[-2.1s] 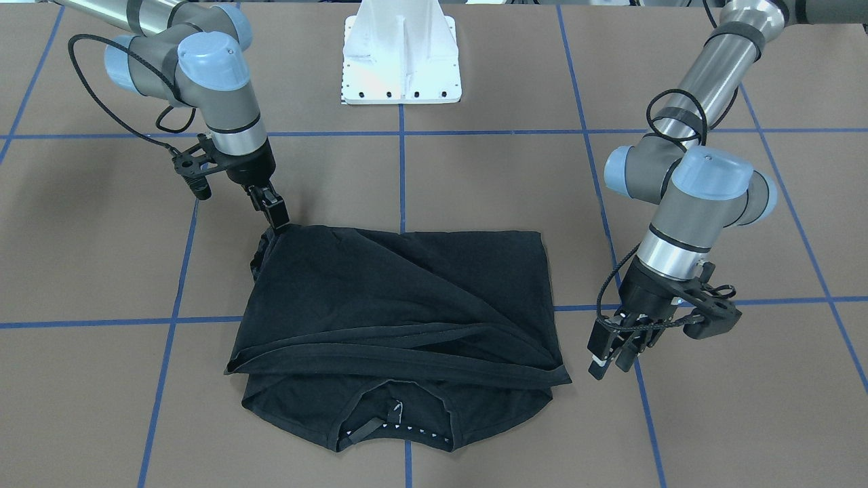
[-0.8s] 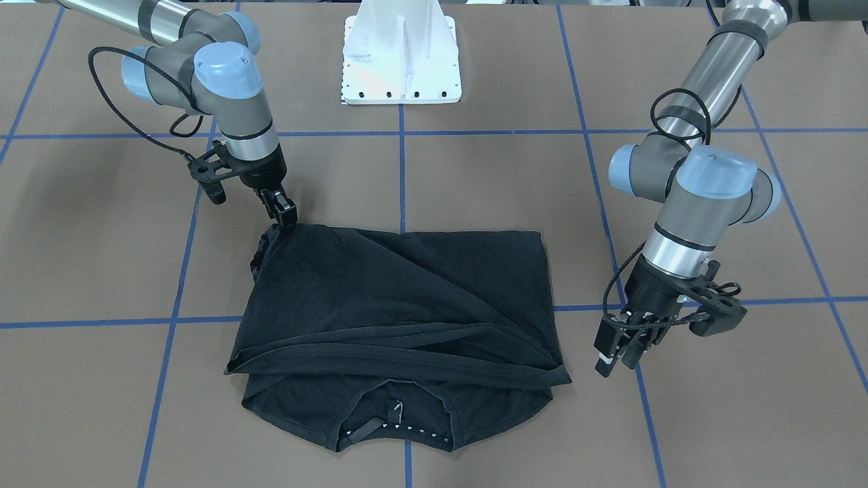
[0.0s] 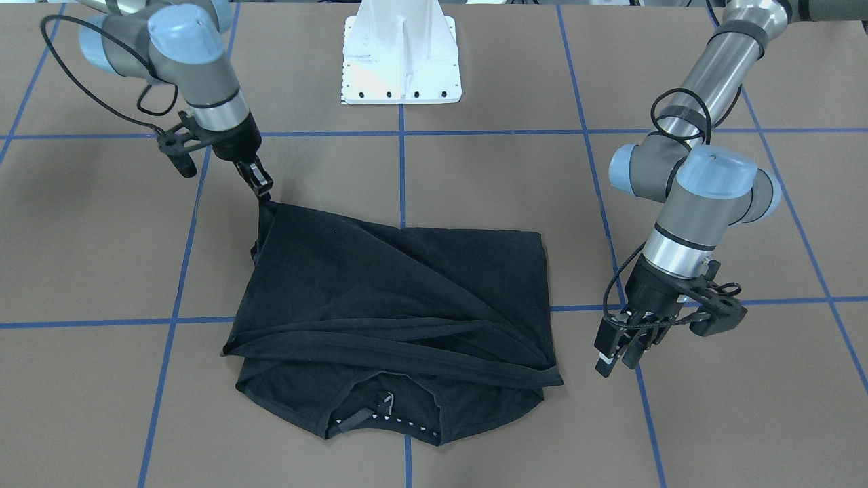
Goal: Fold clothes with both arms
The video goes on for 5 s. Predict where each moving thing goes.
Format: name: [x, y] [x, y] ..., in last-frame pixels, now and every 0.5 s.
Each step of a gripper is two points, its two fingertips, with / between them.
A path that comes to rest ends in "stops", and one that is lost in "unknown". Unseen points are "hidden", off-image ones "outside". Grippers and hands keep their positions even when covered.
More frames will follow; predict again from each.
black T-shirt: [391, 323] [360, 278] [342, 235] [334, 215] [334, 217] [334, 217] [339, 218] [349, 221] [362, 237] [378, 262] [395, 287]
robot's left gripper: [627, 366]/[602, 373] [624, 364]/[599, 370] [601, 333]/[577, 336] [557, 273]/[533, 276] [511, 205]/[487, 211] [496, 195]/[474, 202] [490, 200]/[474, 205] [487, 211]/[487, 211] [520, 265]/[520, 265] [508, 381]/[508, 381] [523, 415]/[497, 417]
robot's right gripper: [266, 202]/[266, 202] [250, 136]/[250, 136] [275, 72]/[275, 72] [283, 64]/[274, 50] [263, 99]/[246, 61] [261, 125]/[245, 86] [260, 128]/[244, 89] [260, 129]/[244, 90] [260, 128]/[244, 89] [257, 131]/[241, 93] [271, 154]/[249, 123]

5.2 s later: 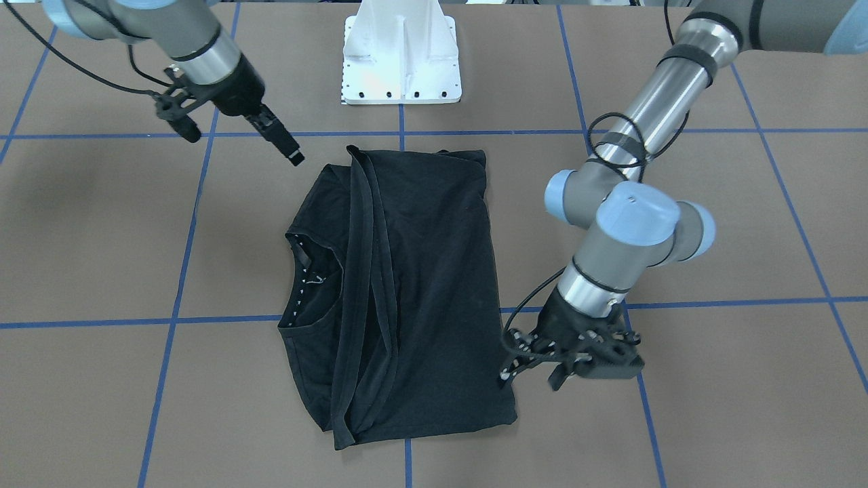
black T-shirt: [401, 297] [401, 297] [401, 297] [401, 297] [401, 297] [401, 296] [396, 288] [389, 283] stops
robot's left gripper: [545, 391]/[502, 391] [602, 319]/[559, 313] [613, 305]/[572, 299] [620, 302]/[580, 298] stops
robot's right gripper: [299, 162]/[273, 136] [356, 161]/[316, 151] [356, 158]/[315, 163] [365, 160]/[337, 170] [370, 161]/[346, 169] [355, 164]/[355, 165] [308, 150]/[308, 150] [296, 148]/[287, 150] [316, 144]/[275, 152] [336, 163]/[303, 169] [328, 168]/[316, 171]

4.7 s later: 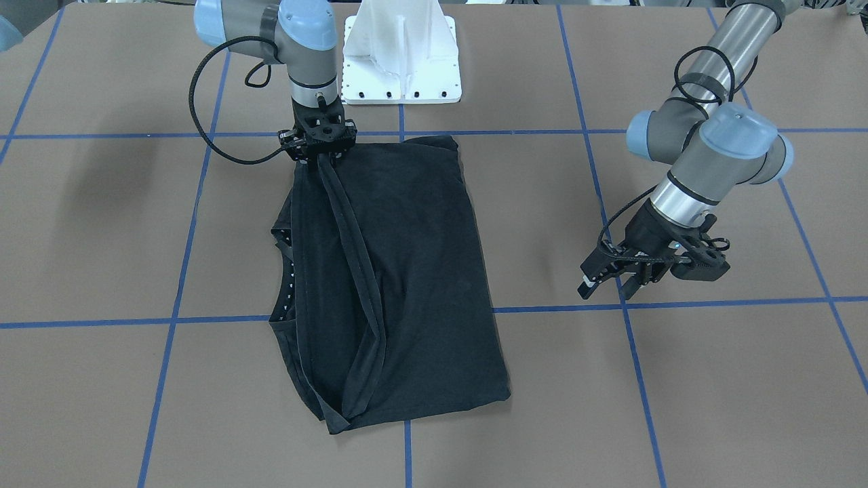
black T-shirt: [388, 282] [388, 282] [387, 282] [381, 277] [375, 273] stops
robot's right gripper: [332, 166]/[310, 170] [323, 170]/[321, 170] [301, 166]/[301, 166] [285, 155]/[284, 155] [299, 152]/[270, 152] [325, 186]/[277, 189] [350, 239]/[300, 241] [359, 272]/[312, 271] [337, 234]/[292, 234] [328, 216]/[285, 217] [318, 220]/[276, 221]

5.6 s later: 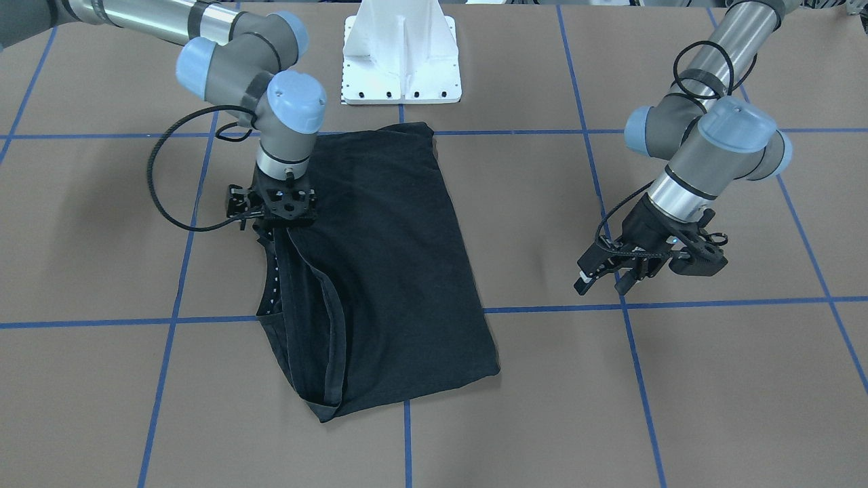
robot's left gripper: [616, 293]/[579, 292] [616, 292]/[578, 290] [617, 290]/[580, 289] [619, 285]/[582, 284] [619, 285]/[582, 283] [617, 283]/[579, 281] [617, 281]/[580, 278] [621, 266]/[583, 260] [623, 254]/[586, 245] [624, 244]/[587, 233] [626, 236]/[588, 225]
robot's right gripper: [288, 226]/[244, 227] [254, 217]/[207, 219] [307, 242]/[258, 244] [345, 283]/[296, 284] [319, 303]/[269, 306] [256, 300]/[201, 305] [263, 299]/[206, 304] [281, 314]/[225, 318] [275, 343]/[219, 348] [242, 360]/[184, 367] [205, 371]/[144, 381]

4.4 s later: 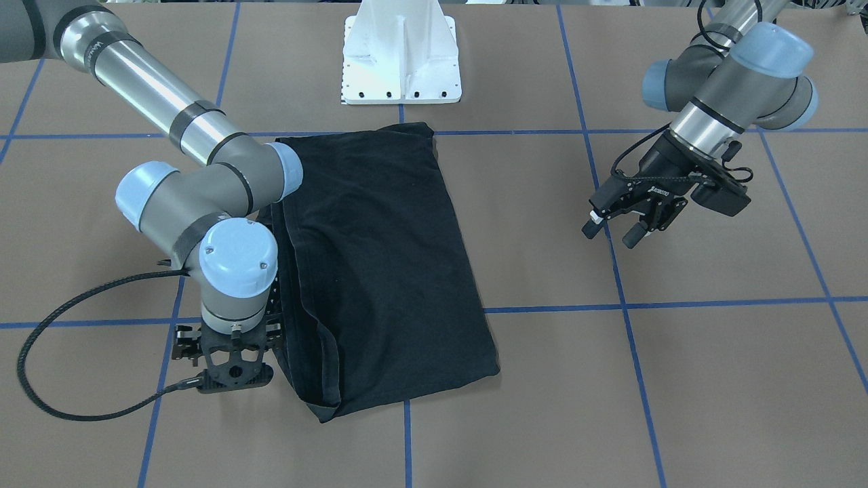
robot's left gripper: [624, 245]/[587, 235] [625, 239]/[587, 228] [627, 232]/[590, 220] [631, 230]/[594, 218] [637, 226]/[600, 214] [639, 222]/[602, 209] stops
robot's right gripper: [250, 357]/[192, 363] [208, 370]/[147, 379] [232, 369]/[171, 378] [313, 357]/[256, 361] [338, 366]/[283, 370] [338, 368]/[284, 372] [337, 367]/[284, 371] [320, 371]/[267, 377] [263, 379]/[207, 391] [279, 374]/[222, 385] [332, 339]/[279, 346]

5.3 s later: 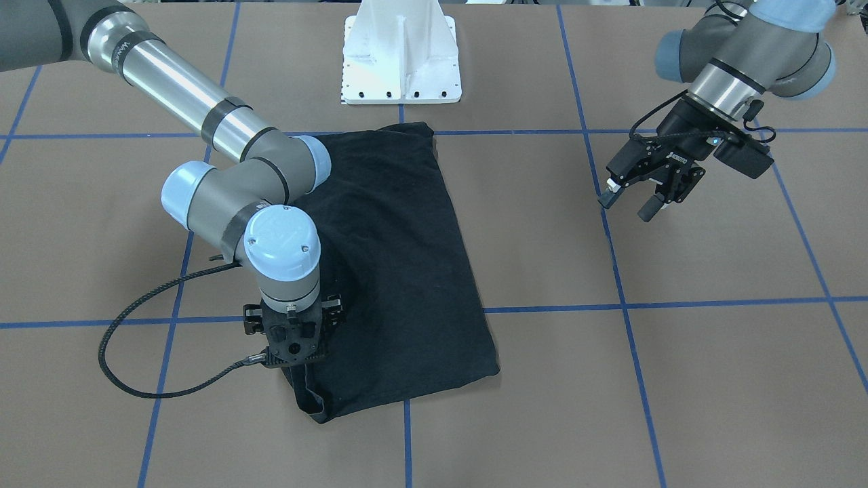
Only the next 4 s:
robot's right gripper: [324, 328]/[272, 335] [287, 333]/[234, 341] [266, 323]/[208, 328] [270, 269]/[225, 246] [284, 231]/[260, 202] [283, 198]/[265, 170] [291, 188]/[273, 163] stops

